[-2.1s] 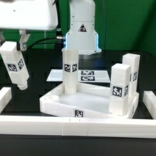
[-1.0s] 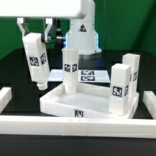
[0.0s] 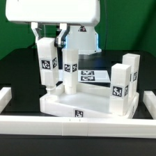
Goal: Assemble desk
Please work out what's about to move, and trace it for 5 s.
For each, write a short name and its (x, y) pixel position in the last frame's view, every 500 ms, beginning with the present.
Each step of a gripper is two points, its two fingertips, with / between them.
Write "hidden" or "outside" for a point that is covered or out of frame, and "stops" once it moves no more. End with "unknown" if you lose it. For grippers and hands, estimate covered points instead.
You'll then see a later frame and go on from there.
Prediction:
white square desk leg: (49, 65) (50, 67) (52, 68) (54, 70) (51, 74) (50, 75) stops
white desk top with attached legs: (90, 99) (90, 99) (90, 99) (90, 99) (87, 99) stops
gripper: (43, 45)/(55, 46) (41, 46)/(53, 47) (48, 52)/(60, 53) (50, 53)/(62, 54) (47, 57)/(59, 59) (46, 57)/(58, 59) (36, 55)/(62, 59) (35, 47)/(62, 50) (38, 53)/(65, 55) (39, 58)/(66, 59) (41, 57)/(57, 57)

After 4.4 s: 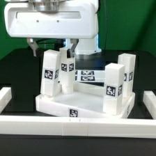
white square desk leg: (51, 75) (50, 75) (49, 74) (47, 74) (47, 74) (47, 74) (48, 74) stops
gripper: (40, 57)/(67, 58) (41, 57)/(57, 57) (43, 57)/(55, 57) (41, 56)/(51, 57) (41, 56)/(52, 57) (41, 56)/(51, 57) (42, 56)/(52, 57) (43, 56)/(52, 58) (45, 56)/(50, 58) (46, 56)/(51, 59) (41, 56)/(59, 59)

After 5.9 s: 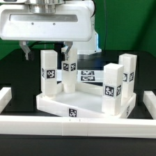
white square desk leg: (49, 74) (49, 74) (47, 74) (46, 74) (48, 74) (50, 75) stops
gripper: (33, 60)/(61, 60) (34, 62)/(58, 62) (39, 62)/(52, 62) (39, 61)/(51, 62) (44, 62)/(53, 63) (48, 62)/(51, 64) (45, 61)/(53, 65) (39, 60)/(61, 64) (36, 60)/(64, 63) (37, 62)/(61, 62) (43, 62)/(55, 62)

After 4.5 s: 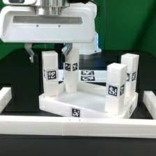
gripper: (37, 62)/(61, 62) (43, 62)/(55, 62) (43, 62)/(55, 63) (44, 62)/(53, 64) (47, 62)/(53, 65) (47, 63)/(50, 65) (47, 63)/(50, 66) (46, 62)/(60, 67) (43, 64)/(67, 67) (37, 66)/(66, 66) (44, 66)/(57, 66)

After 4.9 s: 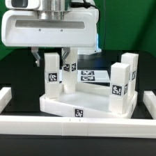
gripper: (41, 66)/(60, 66) (44, 66)/(57, 66) (45, 65)/(56, 67) (49, 66)/(55, 68) (53, 66)/(54, 69) (47, 65)/(60, 70) (42, 65)/(65, 69) (39, 67)/(67, 67) (37, 67)/(66, 67) (45, 67)/(58, 67) (45, 66)/(57, 67)

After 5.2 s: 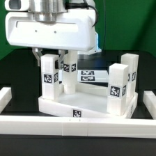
gripper: (45, 66)/(56, 68) (47, 66)/(54, 69) (51, 67)/(55, 70) (53, 66)/(53, 71) (47, 66)/(59, 72) (41, 67)/(64, 71) (40, 69)/(68, 70) (38, 69)/(66, 69) (46, 69)/(59, 70) (46, 69)/(57, 70) (46, 68)/(55, 70)

